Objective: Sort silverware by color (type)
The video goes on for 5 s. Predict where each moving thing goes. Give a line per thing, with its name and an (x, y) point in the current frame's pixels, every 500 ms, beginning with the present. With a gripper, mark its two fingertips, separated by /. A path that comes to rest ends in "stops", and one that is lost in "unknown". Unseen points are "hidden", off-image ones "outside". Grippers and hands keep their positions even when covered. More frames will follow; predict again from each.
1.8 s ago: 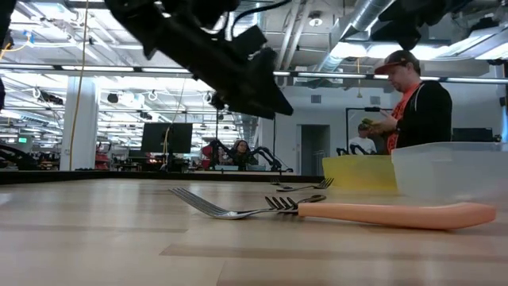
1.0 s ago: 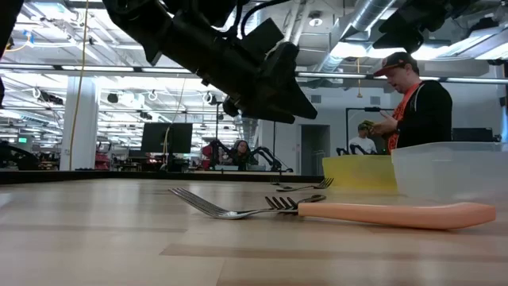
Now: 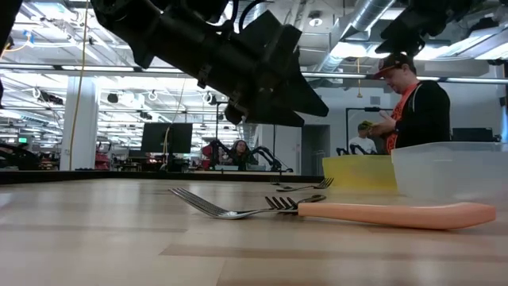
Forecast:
plain silver fork: (295, 203) (295, 203) (295, 203) (295, 203) (295, 203) (295, 203) (292, 202) (275, 200) (256, 196) stops
robot's left gripper: (302, 121)/(324, 112) (288, 127)/(312, 122) (298, 155)/(325, 159) (276, 173)/(300, 185) (242, 147)/(264, 157) (292, 133)/(319, 130) (306, 175)/(333, 178) (265, 177)/(286, 190) (244, 125)/(263, 133) (240, 128)/(257, 123) (259, 129)/(274, 124)

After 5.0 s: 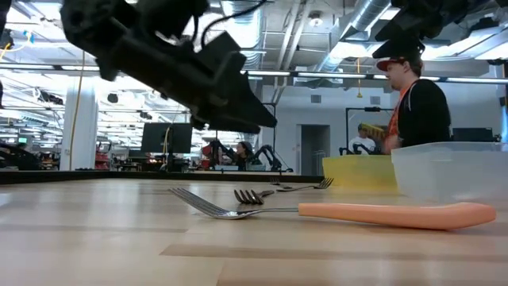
small metal fork: (281, 185) (281, 185) (281, 185) (281, 185) (278, 185) (274, 181) (272, 158) (282, 104) (311, 63) hidden hidden
robot's left gripper: (259, 129)/(274, 124) (255, 67)/(263, 53) outside outside outside outside (191, 2)/outside outside outside stops
robot's right gripper: (377, 39)/(373, 55) (334, 77)/(340, 87) (283, 133)/(298, 137) (267, 170)/(284, 168) (272, 189)/(282, 189) (277, 189)/(277, 188) (271, 163)/(272, 163) (274, 107)/(274, 107) (325, 56)/(325, 56) outside outside

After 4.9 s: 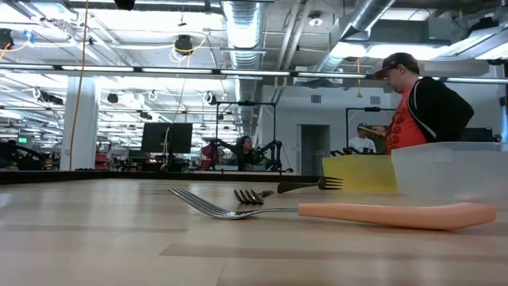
robot's left gripper: outside outside outside outside outside outside outside outside outside outside (226, 38)/(228, 15)

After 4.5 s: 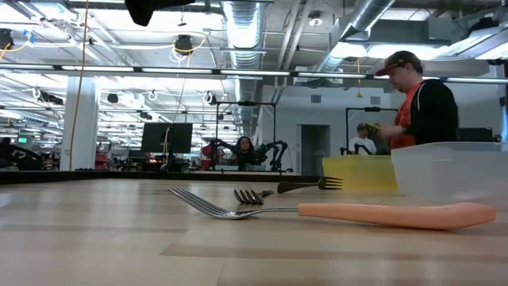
robot's left gripper: outside (226, 38)/(228, 15) (241, 39)/(241, 13) (240, 39)/(240, 15) (238, 44)/(237, 20) (226, 35)/(222, 9) (211, 44)/(206, 23) (208, 41)/(201, 20) (208, 41)/(201, 20) (206, 38)/(198, 19) (202, 45)/(194, 28)
robot's right gripper: outside outside outside outside (294, 48)/(293, 54) (284, 49)/(283, 55) (288, 25)/(287, 35) (301, 43)/(298, 54) (311, 69)/(307, 71) (306, 126)/(297, 122) (309, 179)/(297, 172)

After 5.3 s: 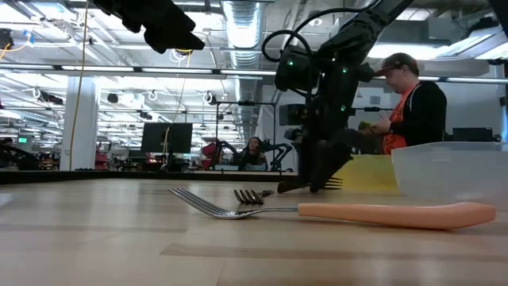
dark metal fork: (310, 184) (316, 182) (325, 140) (337, 52) hidden hidden hidden hidden hidden hidden hidden
robot's left gripper: (202, 46)/(194, 29) (202, 47)/(194, 30) (200, 49)/(193, 32) (200, 49)/(193, 32) (200, 48)/(193, 30) (201, 47)/(194, 30) (203, 43)/(197, 24) (204, 42)/(198, 23) (205, 39)/(199, 20) (210, 29)/(200, 3) (267, 33)/(248, 2)
robot's right gripper: (314, 193)/(302, 187) (312, 192)/(311, 192) (306, 159)/(306, 159) (322, 67)/(322, 67) outside outside outside outside outside outside outside

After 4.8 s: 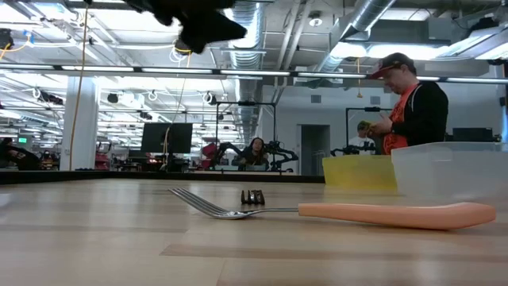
fork with orange handle: (337, 211) (337, 211) (337, 211) (337, 211) (348, 209) (344, 147) (309, 71) (243, 13) hidden hidden (214, 3)
robot's left gripper: (237, 27)/outside (318, 62)/(304, 30) (322, 142)/(307, 132) (311, 213)/(301, 210) (298, 228)/(298, 228) (295, 172)/(295, 172) (305, 26)/(305, 26) outside outside outside outside
robot's right gripper: outside outside outside outside outside outside outside outside (275, 11)/(281, 21) outside outside

